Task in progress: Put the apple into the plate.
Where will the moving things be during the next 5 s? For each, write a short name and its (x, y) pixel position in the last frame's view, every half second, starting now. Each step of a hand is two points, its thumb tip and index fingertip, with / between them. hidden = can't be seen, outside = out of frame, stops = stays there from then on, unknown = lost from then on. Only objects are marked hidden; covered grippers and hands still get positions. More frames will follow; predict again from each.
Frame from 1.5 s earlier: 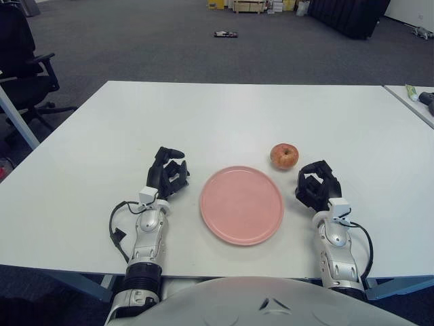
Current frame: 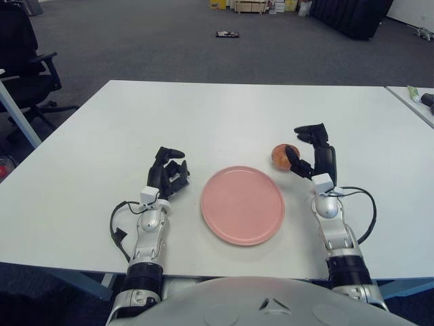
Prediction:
red apple: (284, 156) (284, 155) (285, 154) (285, 152) (284, 150) (285, 149) stops
right robot hand: (287, 147)/(295, 130) (279, 153)/(289, 127) (271, 158)/(283, 125) (266, 164)/(279, 122) (269, 166)/(278, 123) (272, 167)/(278, 126) (273, 164)/(280, 131) (273, 161)/(283, 134) (275, 159)/(284, 134) (276, 157)/(285, 134) (276, 155)/(286, 134)

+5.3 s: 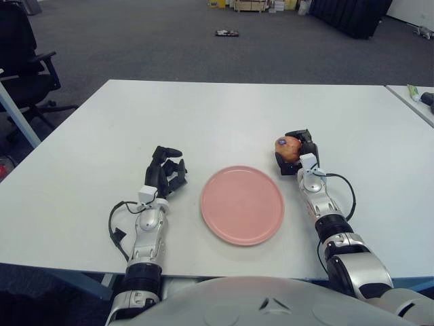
red apple: (288, 149) (282, 144) (270, 152) (254, 168) (241, 198) (241, 203) (243, 202) (243, 201) (241, 204) stops
right robot hand: (277, 153)/(286, 134) (270, 152)/(278, 127) (260, 166)/(261, 134) (248, 190)/(239, 150) (241, 223)/(220, 185) (242, 227)/(222, 194) (243, 225)/(224, 192) (243, 222)/(226, 190) (244, 230)/(221, 187) (247, 237)/(218, 180) (255, 236)/(224, 166)

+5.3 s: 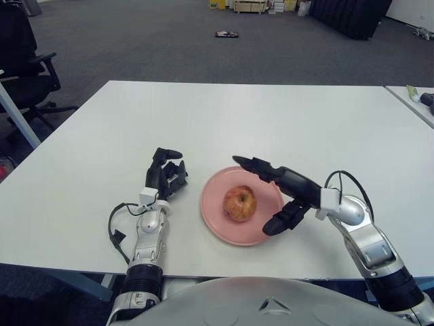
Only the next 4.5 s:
right robot hand: (264, 231)/(233, 158) (270, 194)/(267, 143) (287, 175)/(290, 150) (302, 164)/(306, 160) (300, 164)/(304, 161) (297, 165)/(302, 163) (294, 167)/(297, 164) (290, 169)/(292, 166) stops

